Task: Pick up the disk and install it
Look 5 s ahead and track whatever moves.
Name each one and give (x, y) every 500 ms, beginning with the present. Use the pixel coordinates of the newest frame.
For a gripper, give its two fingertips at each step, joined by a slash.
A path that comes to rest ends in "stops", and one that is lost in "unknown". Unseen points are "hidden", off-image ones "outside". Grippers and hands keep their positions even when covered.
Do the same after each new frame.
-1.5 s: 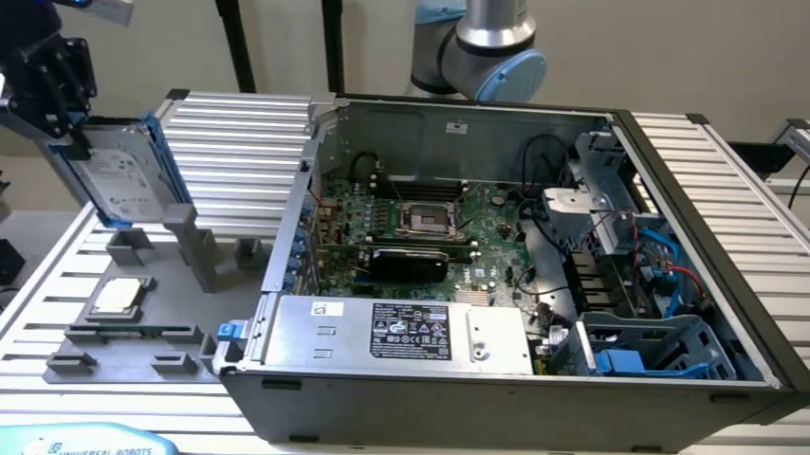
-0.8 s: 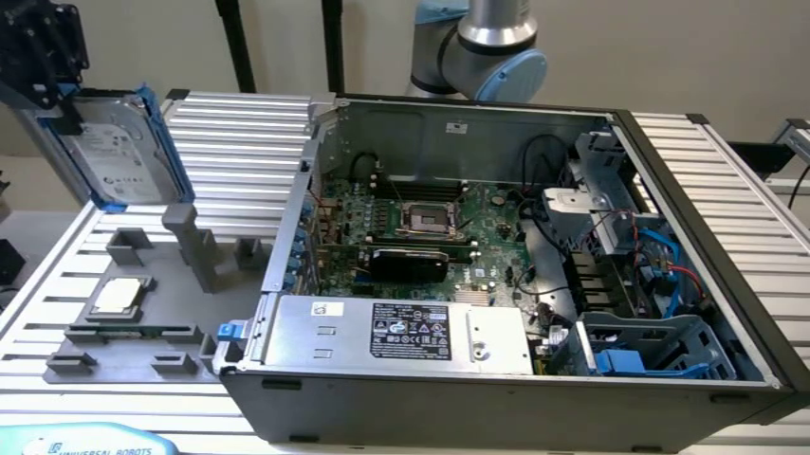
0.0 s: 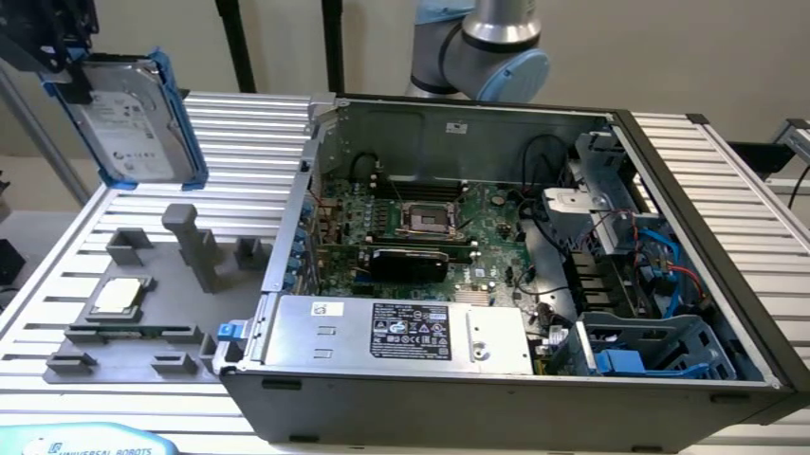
hard disk in blue caddy: (127, 121) (144, 108) (161, 94) (179, 81) (198, 76) (218, 74) (239, 73) (263, 75) (288, 77) (313, 81) (339, 86)
gripper: (93, 87)/(83, 99) (107, 66)/(97, 78) (123, 50)/(113, 62) (142, 42)/(133, 54) (163, 38)/(154, 50) (184, 35)/(177, 47) (207, 34)/(200, 46) (230, 35)/(224, 47) (254, 37)/(249, 49) (279, 41)/(275, 53) (305, 46)/(302, 59)

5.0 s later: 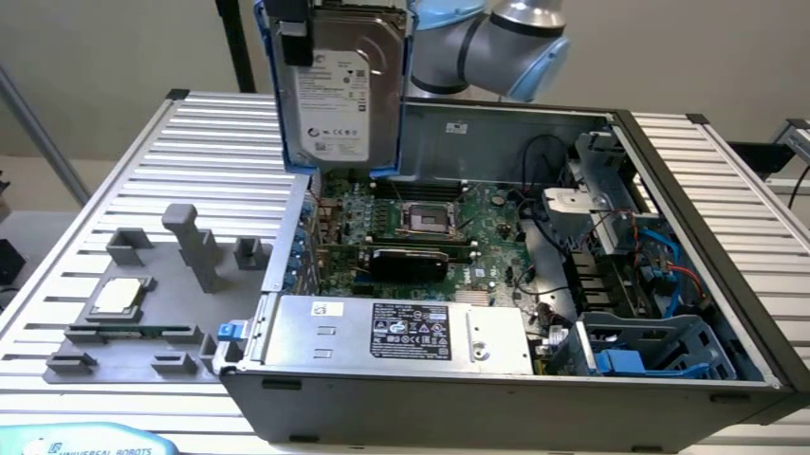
hard disk in blue caddy: (339, 86) (367, 92) (395, 99) (425, 106) (455, 113) (485, 120) (517, 127) (548, 137) (578, 148) (606, 159) (634, 172)
gripper: (305, 46)/(302, 59) (332, 51)/(330, 64) (360, 57)/(359, 71) (388, 63)/(389, 77) (417, 69)/(419, 84) (447, 76)/(451, 91) (478, 83)/(484, 99) (508, 91)/(516, 108) (536, 100)/(545, 118) (561, 111)/(572, 130) (585, 123)/(597, 143)

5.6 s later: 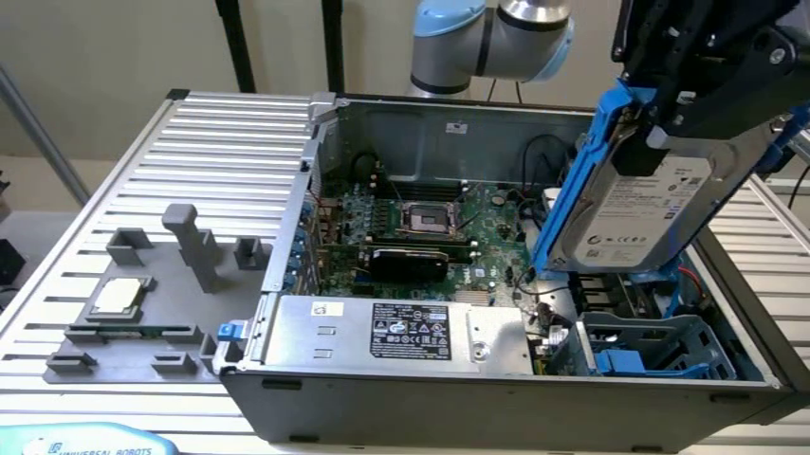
hard disk in blue caddy: (666, 191) (687, 205) (708, 218) (730, 229) (738, 235) (743, 239) (741, 243) (738, 247) (734, 251) (730, 255) (720, 264)
gripper: (614, 138)/(628, 160) (640, 151)/(656, 175) (667, 163)/(685, 188) (696, 174)/(715, 199) (712, 184)/(733, 210) (716, 186)/(736, 212) (716, 186)/(736, 212) (716, 186)/(736, 212) (715, 187)/(736, 213) (708, 196)/(728, 222) (701, 206)/(719, 232)

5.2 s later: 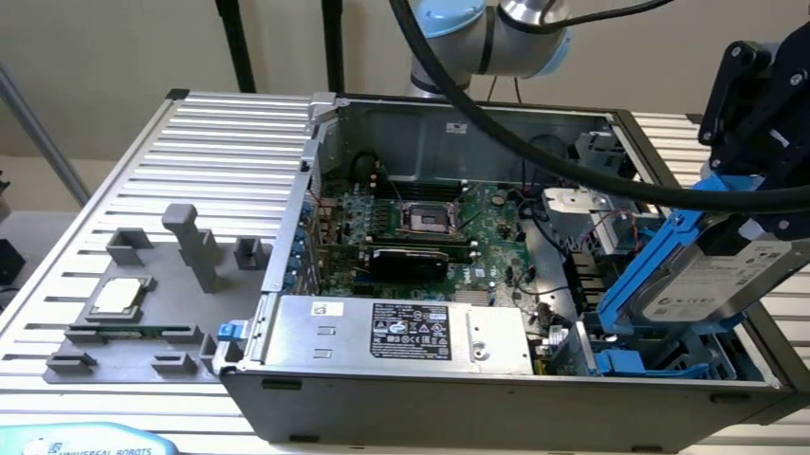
hard disk in blue caddy: (716, 268) (711, 274) (707, 279) (704, 283) (701, 286) (697, 288) (694, 291) (690, 296) (685, 301) (678, 306) (673, 311)
gripper: (698, 210)/(716, 236) (691, 220)/(708, 245) (689, 225)/(705, 251) (686, 230)/(702, 256) (683, 234)/(699, 259) (679, 237)/(695, 263) (677, 238)/(692, 263) (671, 243)/(685, 268) (665, 248)/(679, 273) (659, 255)/(672, 280) (653, 262)/(666, 287)

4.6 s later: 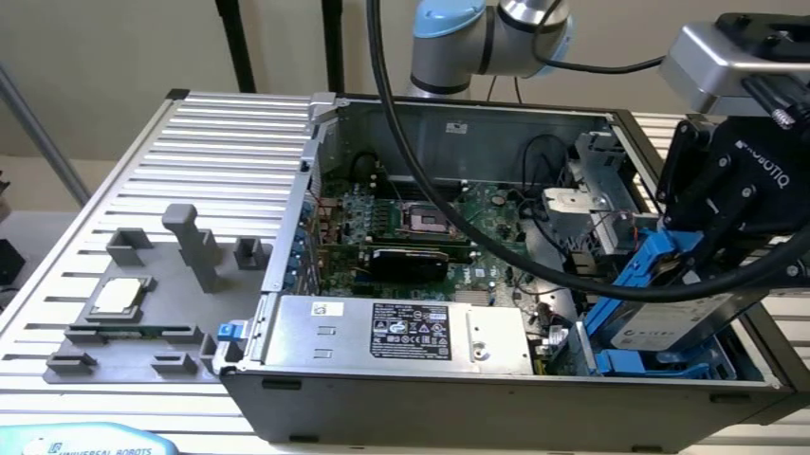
hard disk in blue caddy: (677, 307) (672, 312) (667, 317) (662, 321) (657, 325) (653, 328) (649, 332) (645, 335) (641, 340) (634, 349) (634, 349)
gripper: (658, 257)/(671, 281) (652, 264)/(665, 288) (647, 271)/(659, 295) (642, 278)/(653, 302) (636, 284)/(648, 308) (631, 291)/(643, 315) (627, 297)/(638, 321) (622, 303)/(633, 326) stops

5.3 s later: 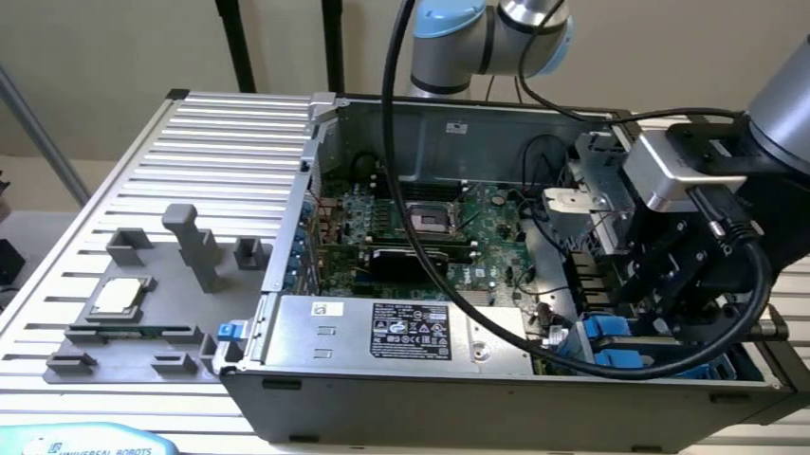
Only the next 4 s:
gripper: (628, 297)/(643, 326) (641, 285)/(657, 315) (658, 269)/(676, 300) (678, 268)/(688, 283) (696, 271)/(696, 272) (700, 271)/(700, 272) (697, 272)/(697, 273) (691, 276)/(691, 277) (684, 281)/(685, 282)

